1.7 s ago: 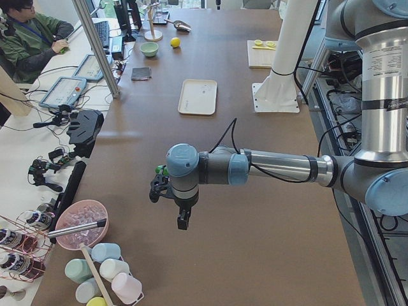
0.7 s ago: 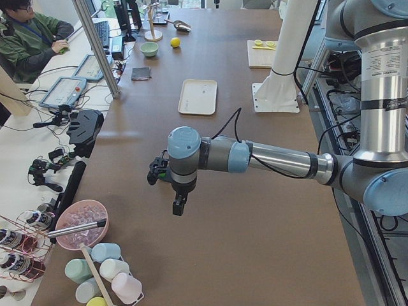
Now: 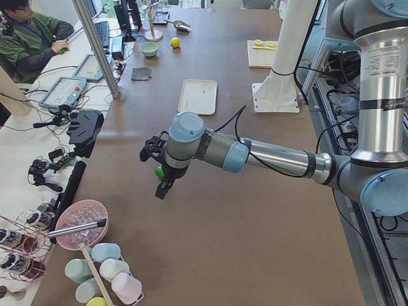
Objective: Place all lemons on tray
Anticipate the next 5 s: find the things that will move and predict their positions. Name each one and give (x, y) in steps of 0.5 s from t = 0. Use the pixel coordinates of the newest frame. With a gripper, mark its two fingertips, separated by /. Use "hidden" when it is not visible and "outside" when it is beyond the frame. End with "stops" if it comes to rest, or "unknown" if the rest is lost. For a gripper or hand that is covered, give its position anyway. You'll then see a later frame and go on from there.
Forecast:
green lemon: (163, 172) (163, 172) (163, 172) (163, 172) (163, 172) (163, 172) (163, 173) (162, 171) (162, 167) (169, 140) (175, 113)
robot's left gripper: (157, 193)/(170, 175) (147, 186)/(161, 168) (150, 182)/(165, 166) (146, 180)/(161, 166) (151, 174)/(163, 161) (154, 173)/(165, 161) (156, 180)/(167, 167) (158, 180)/(167, 168) (158, 169)/(164, 162) (161, 140)/(166, 132) (177, 112)/(181, 105)
robot's right gripper: (208, 6)/(206, 1) (207, 1)/outside (205, 5)/(202, 0) (201, 14)/(199, 9) (199, 19)/(197, 14) stops

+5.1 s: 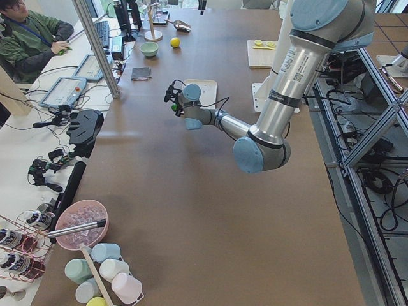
green lemon: (177, 108) (184, 103) hidden hidden hidden hidden hidden hidden hidden hidden hidden
yellow lemon: (175, 42) (175, 42) (175, 42) (175, 42) (175, 42) (175, 42) (175, 42) (175, 43) (174, 45) (172, 48) (181, 59)
robot's left gripper: (181, 108)/(184, 101) (187, 103)/(189, 96) (185, 104)/(190, 91) (176, 120)/(183, 107) (172, 130)/(182, 118) stops
robot's right gripper: (200, 19)/(197, 15) (200, 19)/(197, 15) (199, 19)/(197, 15) (195, 24)/(191, 19) (186, 34)/(180, 27) (179, 42)/(171, 35) (179, 47)/(170, 41) (179, 49)/(171, 43) (177, 50)/(171, 45) (174, 56)/(171, 51) (182, 64)/(181, 60)

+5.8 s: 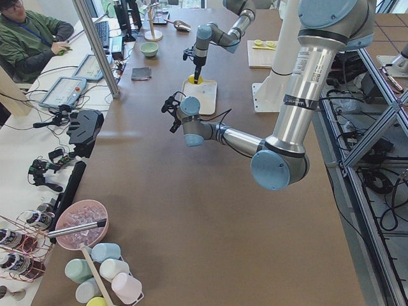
robot's left gripper: (173, 129)/(182, 117) (173, 129)/(182, 116) (170, 131)/(179, 117) (153, 142)/(165, 128) (135, 176)/(151, 161) (157, 224)/(172, 205) (161, 230)/(172, 208) (180, 225)/(186, 202) (182, 220)/(188, 197) stops
robot's right gripper: (195, 87)/(196, 81) (194, 84)/(195, 77) (186, 55)/(185, 49) (197, 23)/(193, 17) (211, 7)/(207, 2) (215, 9)/(211, 5) (211, 8)/(209, 4) (213, 9)/(213, 3) stops

